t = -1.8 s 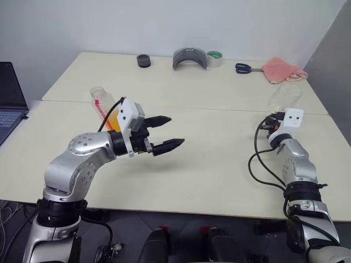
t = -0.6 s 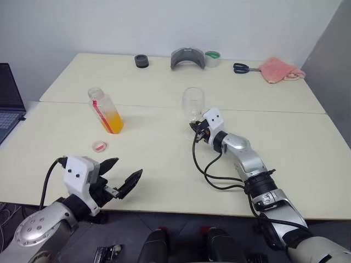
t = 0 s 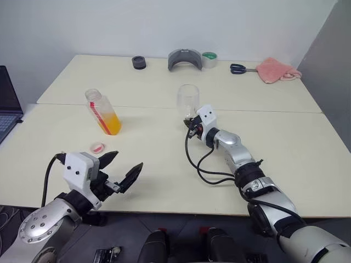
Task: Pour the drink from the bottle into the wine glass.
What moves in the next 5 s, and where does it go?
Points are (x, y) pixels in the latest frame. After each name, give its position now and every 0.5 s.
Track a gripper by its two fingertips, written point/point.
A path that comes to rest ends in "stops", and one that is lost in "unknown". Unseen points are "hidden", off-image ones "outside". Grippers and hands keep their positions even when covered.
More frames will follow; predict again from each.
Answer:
left gripper: (118, 151)/(143, 162) (114, 145)/(140, 153) (103, 141)/(131, 145) (89, 137)/(121, 138) (79, 132)/(114, 131) (75, 128)/(110, 127) (72, 123)/(108, 122) (72, 117)/(108, 116) (75, 111)/(110, 111) (81, 107)/(114, 108) (89, 103)/(120, 104)
right gripper: (183, 121)/(190, 118) (189, 136)/(200, 125) (198, 150)/(210, 131) (199, 154)/(211, 131) (201, 155)/(213, 130) (203, 152)/(216, 126) (204, 149)/(217, 124) (204, 148)/(217, 123) (204, 147)/(217, 123) (204, 145)/(218, 121) (204, 143)/(219, 120)

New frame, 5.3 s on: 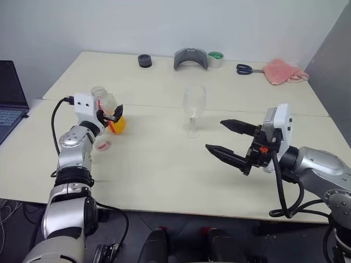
clear bottle of orange drink: (107, 111) (108, 110) (110, 94) (144, 71) (161, 67) (167, 67) (169, 67) (171, 64) (172, 62) (172, 60) (173, 56)
left gripper: (91, 102)/(122, 104) (98, 103)/(118, 104) (101, 87)/(121, 87) (140, 61)/(157, 72) (165, 55)/(175, 72) (174, 57)/(175, 75) (177, 58)/(172, 76) (179, 57)/(171, 74) (180, 55)/(171, 72) (181, 53)/(171, 69) (182, 49)/(173, 66)
right gripper: (205, 145)/(220, 122) (208, 147)/(223, 124) (206, 139)/(223, 115) (203, 109)/(225, 91) (199, 106)/(222, 89) (199, 105)/(222, 90) (200, 105)/(223, 89) stops

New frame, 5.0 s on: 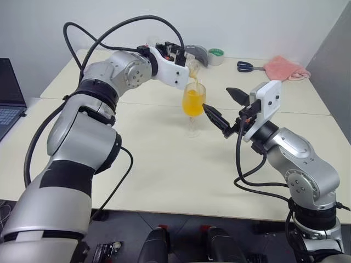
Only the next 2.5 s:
clear bottle of orange drink: (173, 56) (167, 52) (120, 77) (112, 106) stops
left gripper: (182, 49)/(173, 66) (165, 42)/(180, 57) (111, 71)/(131, 71) (101, 100)/(121, 99) (96, 111)/(124, 111) (91, 122)/(124, 122)
right gripper: (202, 104)/(226, 88) (201, 105)/(224, 89) (199, 137)/(217, 114) (200, 145)/(216, 121) (204, 150)/(220, 127) (207, 154)/(224, 133)

